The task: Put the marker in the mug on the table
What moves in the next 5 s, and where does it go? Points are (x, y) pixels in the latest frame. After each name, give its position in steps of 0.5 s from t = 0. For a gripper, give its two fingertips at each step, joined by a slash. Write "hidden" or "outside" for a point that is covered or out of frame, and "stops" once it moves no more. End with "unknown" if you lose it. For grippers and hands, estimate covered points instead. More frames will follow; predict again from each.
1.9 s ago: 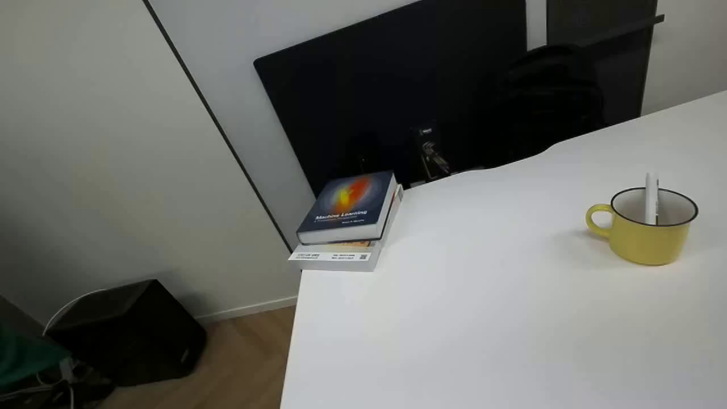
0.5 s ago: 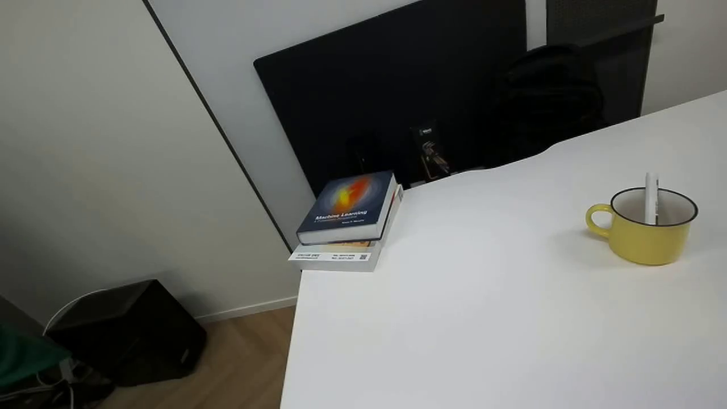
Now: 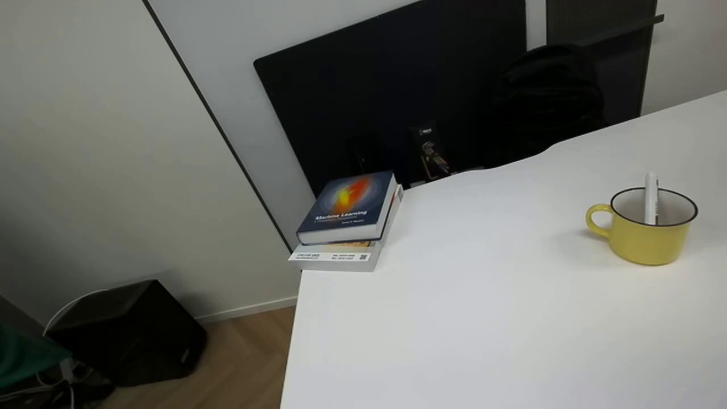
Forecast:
gripper: outside outside outside outside outside outside outside/(719, 59) (721, 114)/(675, 119) (707, 144)/(663, 149) (698, 163)/(655, 166) (682, 171)/(640, 173)

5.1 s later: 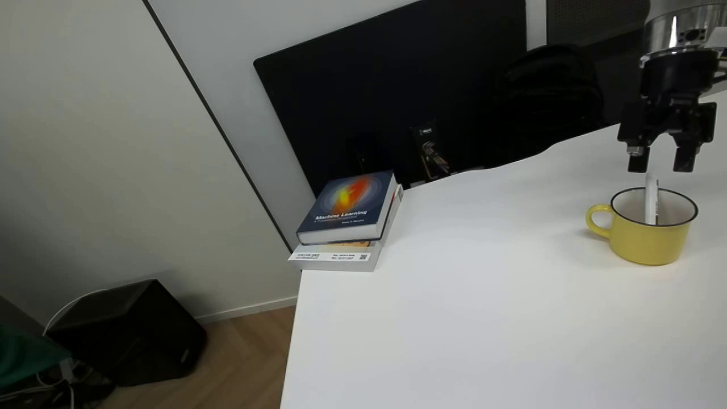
white marker with blue cap: (651, 215) (651, 215) (651, 215) (656, 214) (656, 204) (648, 174) (633, 144) (605, 158) (587, 217) (598, 282) (622, 328)
gripper: (681, 172)/(639, 174) (675, 173)/(634, 175) (670, 180)/(636, 181) (659, 189)/(646, 189) (654, 183)/(646, 184) (639, 149)/(631, 149) (635, 104)/(627, 104) (590, 128)/(584, 127) (564, 178)/(559, 177) (573, 240)/(569, 241) (595, 283)/(593, 286)

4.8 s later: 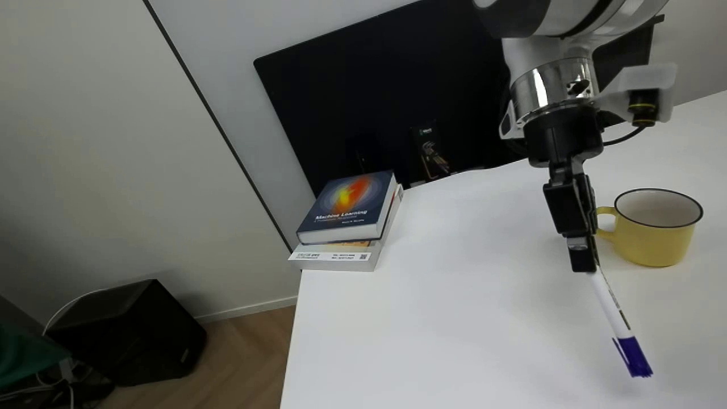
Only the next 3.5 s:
white marker with blue cap: (616, 318) (632, 343) (645, 360) (630, 361) (589, 370) (580, 371) (572, 373) (567, 374)
gripper: (587, 269)/(585, 271) (604, 298)/(602, 301) (615, 310)/(612, 316) (617, 302)/(612, 319) (610, 284)/(599, 306) (608, 247)/(572, 268) (609, 207)/(554, 225) (621, 197)/(558, 215)

